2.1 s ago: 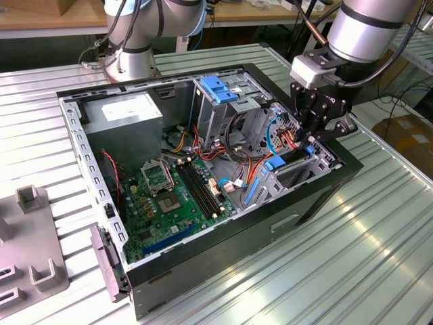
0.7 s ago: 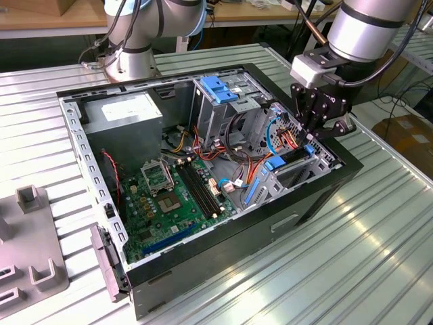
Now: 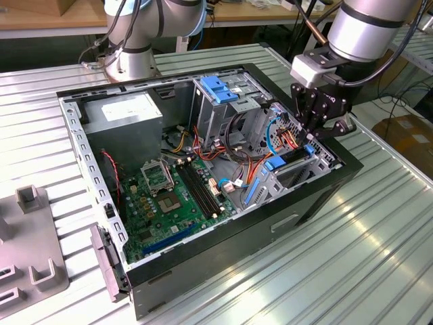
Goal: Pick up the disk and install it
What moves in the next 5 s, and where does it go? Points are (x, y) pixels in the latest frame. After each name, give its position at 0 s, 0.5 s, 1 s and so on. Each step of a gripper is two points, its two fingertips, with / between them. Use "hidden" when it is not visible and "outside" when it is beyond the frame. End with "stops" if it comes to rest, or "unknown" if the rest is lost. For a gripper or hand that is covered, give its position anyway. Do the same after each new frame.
gripper: (303, 142)/(303, 143) (305, 140)/(305, 140) (308, 135)/(308, 135) (311, 130)/(311, 130) (309, 128)/(309, 128) (300, 122)/(300, 122) (292, 116)/(292, 116) (292, 116)/(292, 116) (294, 113)/(294, 114) (291, 110)/(291, 110) (286, 110)/(290, 113)

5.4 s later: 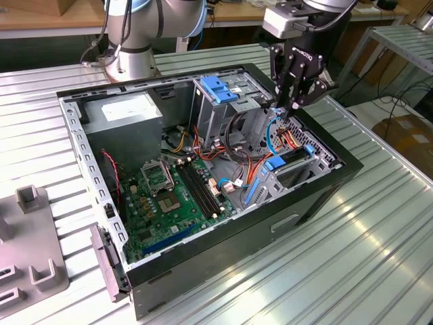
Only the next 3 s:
gripper: (281, 107)/(291, 116) (279, 109)/(288, 117) (281, 113)/(286, 117) (285, 117)/(287, 119) (283, 119)/(289, 123) (283, 120)/(290, 126) (284, 123)/(288, 126)

